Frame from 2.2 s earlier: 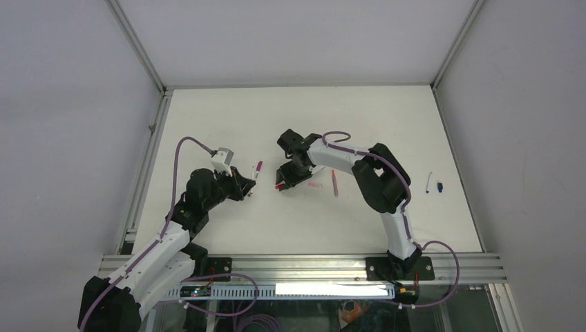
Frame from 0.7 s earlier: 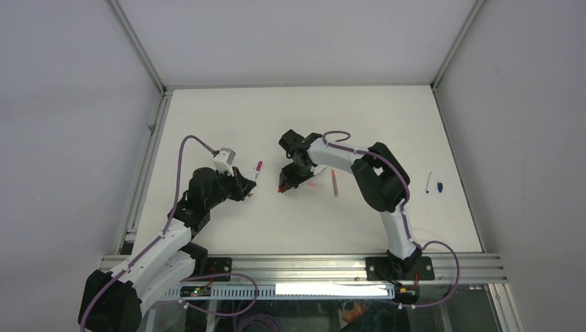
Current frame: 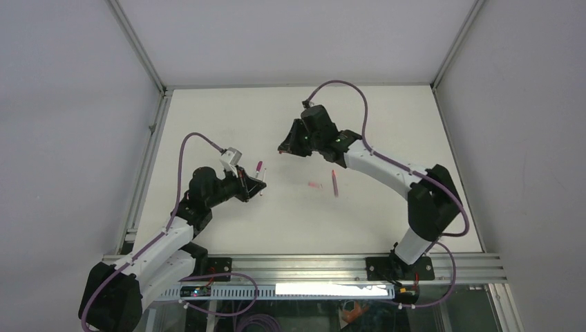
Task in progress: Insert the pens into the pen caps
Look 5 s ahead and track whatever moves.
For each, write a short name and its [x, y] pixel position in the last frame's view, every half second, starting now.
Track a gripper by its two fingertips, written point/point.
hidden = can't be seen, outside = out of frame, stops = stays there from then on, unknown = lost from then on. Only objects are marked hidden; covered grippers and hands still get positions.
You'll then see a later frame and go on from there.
thin white pen with red tip: [264, 182] [270, 173] [269, 170] [269, 167] [268, 168] [267, 169] [267, 169] [269, 171] [270, 172] [269, 168] [269, 164]
robot's left gripper: [264, 183]/[265, 183] [271, 174]/[272, 175] [271, 170]/[271, 171] [271, 168]/[271, 169] [270, 169]/[270, 170] [269, 169]/[270, 170] [270, 169]/[270, 170] [271, 169]/[271, 169] [271, 173]/[271, 173] [269, 167]/[270, 167] [270, 163]/[271, 164]
robot's right gripper: [281, 148]/[283, 149] [271, 145]/[272, 145] [272, 143]/[274, 143] [272, 148]/[273, 147] [270, 150]/[271, 150] [270, 150]/[271, 150] [271, 150]/[272, 149] [271, 153]/[272, 152] [272, 159]/[273, 159] [272, 156]/[273, 155] [272, 153]/[274, 152]

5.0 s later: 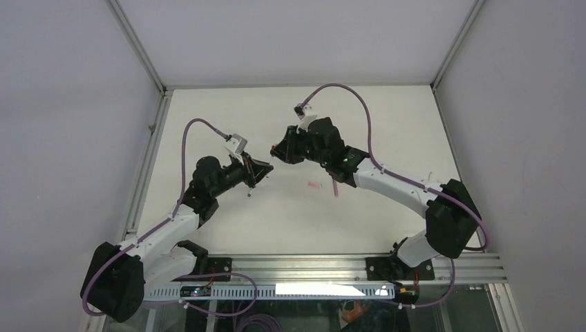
red pen cap: [273, 150] [272, 151] [271, 151] [271, 151] [270, 151] [269, 150] [269, 139] [268, 131] [267, 133] [266, 149] [267, 157]
thin white pen with red tip: [269, 164] [269, 165] [269, 165] [268, 164] [268, 163] [267, 162] [268, 151] [268, 144] [267, 145] [264, 161] [263, 171]
robot's left gripper: [270, 163]/[271, 164] [269, 163]/[270, 164] [269, 163]/[270, 164] [269, 163]/[269, 164] [268, 162]/[269, 163] [268, 160]/[269, 161] [270, 166]/[271, 167] [269, 128]/[270, 129] [269, 146]/[270, 147] [263, 163]/[264, 164] [263, 174]/[264, 174]
robot's right gripper: [272, 153]/[274, 152] [270, 153]/[272, 153] [270, 154]/[272, 154] [270, 155]/[272, 155] [269, 154]/[271, 154] [268, 154]/[270, 154] [270, 162]/[271, 162] [284, 206]/[284, 206] [301, 175]/[308, 173] [314, 174]/[321, 173] [316, 174]/[323, 173]

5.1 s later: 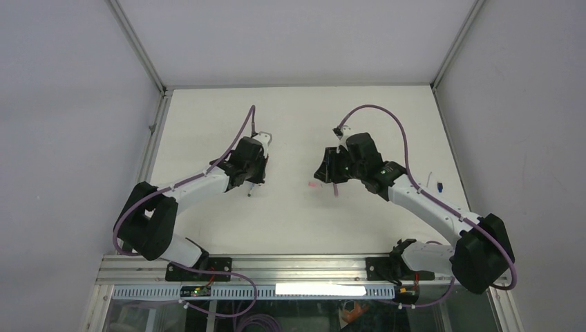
pink highlighter pen: [334, 183] [334, 183] [334, 183] [334, 183] [334, 183] [334, 182] [332, 179] [322, 159] [313, 157] stops
robot's left gripper: [263, 175]/[264, 176] [264, 179]/[265, 180] [264, 181]/[269, 182] [263, 179]/[272, 181] [260, 171]/[271, 174] [260, 169]/[272, 173] [265, 172]/[276, 175] [289, 172]/[297, 175] [302, 166]/[310, 169] [304, 163]/[312, 166] [306, 161]/[314, 165]
robot's right gripper: [316, 174]/[323, 173] [317, 176]/[324, 176] [329, 176]/[335, 176] [333, 176]/[337, 176] [333, 178]/[337, 178] [332, 178]/[336, 178] [333, 175]/[333, 175] [323, 152]/[323, 152] [313, 151]/[313, 151] stops

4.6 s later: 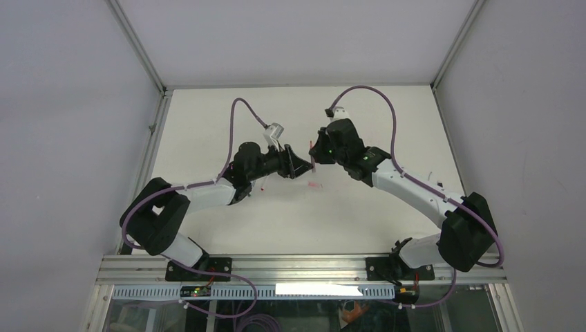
pink highlighter pen: [312, 157] [311, 157] [309, 156] [308, 156] [292, 166] [272, 174] [265, 174] stops
robot's left gripper: [304, 161]/[313, 165] [307, 162]/[315, 166] [311, 160]/[318, 163] [314, 162]/[315, 163] [297, 170]/[299, 171] [272, 179]/[274, 180] [266, 180]/[268, 181] stops
robot's right gripper: [313, 151]/[313, 151] [312, 151]/[312, 151] [309, 150]/[309, 150] [309, 151]/[309, 151] [309, 146]/[325, 147] [315, 155]/[332, 159] [306, 168]/[315, 182] [313, 183]/[318, 192] [315, 178]/[320, 187] [316, 180]/[320, 189] [317, 186]/[317, 186]

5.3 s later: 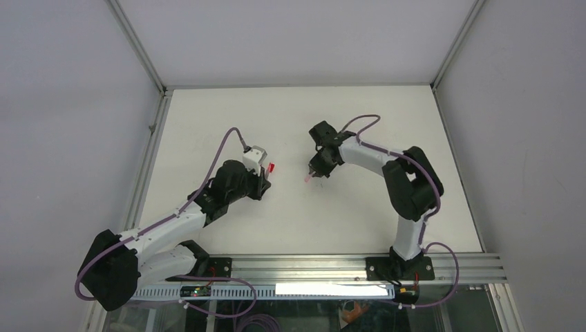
pink highlighter pen: [266, 177] [279, 184] [281, 182] [281, 179] [280, 180] [278, 182] [276, 181] [271, 176] [265, 177] stops
translucent pink pen cap: [309, 177] [287, 141] [287, 148] [286, 159] [284, 163] [282, 169] [278, 169] [273, 164] [268, 164] [265, 165] [263, 166]
robot's left gripper: [268, 183]/[269, 183] [282, 189]/[283, 191] [287, 185]/[288, 186] [286, 183]/[287, 184] [285, 184]/[286, 185] [282, 184]/[284, 186] [280, 183]/[281, 185] [276, 174]/[278, 176] [270, 178]/[272, 180] [266, 178]/[268, 179] [264, 180]/[266, 182]
robot's right gripper: [314, 173]/[314, 173] [290, 132]/[290, 132] [289, 142]/[289, 142] [286, 152]/[286, 152] [284, 156]/[284, 156] [282, 163]/[282, 163] [278, 164]/[278, 164] [274, 155]/[275, 155] [269, 160]/[269, 160] [265, 160]/[265, 159] [263, 162]/[263, 162]

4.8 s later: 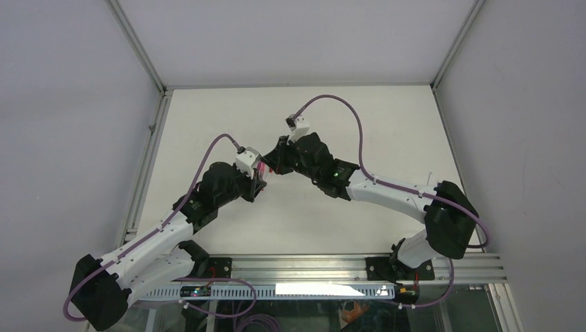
pink highlighter pen: [260, 178] [262, 180] [266, 183] [269, 184] [270, 182] [280, 171] [295, 155] [283, 178] stops
translucent pink pen cap: [263, 165] [263, 167] [267, 170] [270, 171] [271, 171] [283, 160] [301, 140] hidden [287, 173] stops
robot's left gripper: [264, 179]/[266, 181] [267, 183]/[269, 184] [273, 190]/[274, 192] [275, 185]/[276, 187] [274, 183]/[276, 184] [283, 155]/[285, 157] [297, 160]/[299, 161] [280, 182]/[283, 184] [281, 169]/[293, 175] [288, 152]/[305, 160] [291, 151]/[307, 160]
robot's right gripper: [264, 161]/[264, 161] [264, 163]/[264, 163] [268, 168]/[268, 168] [272, 167]/[272, 167] [270, 168]/[270, 168] [303, 160]/[311, 158] [359, 144]/[375, 146] [380, 155]/[395, 160] [408, 170]/[417, 177] [420, 174]/[427, 181] [428, 180]/[434, 186]

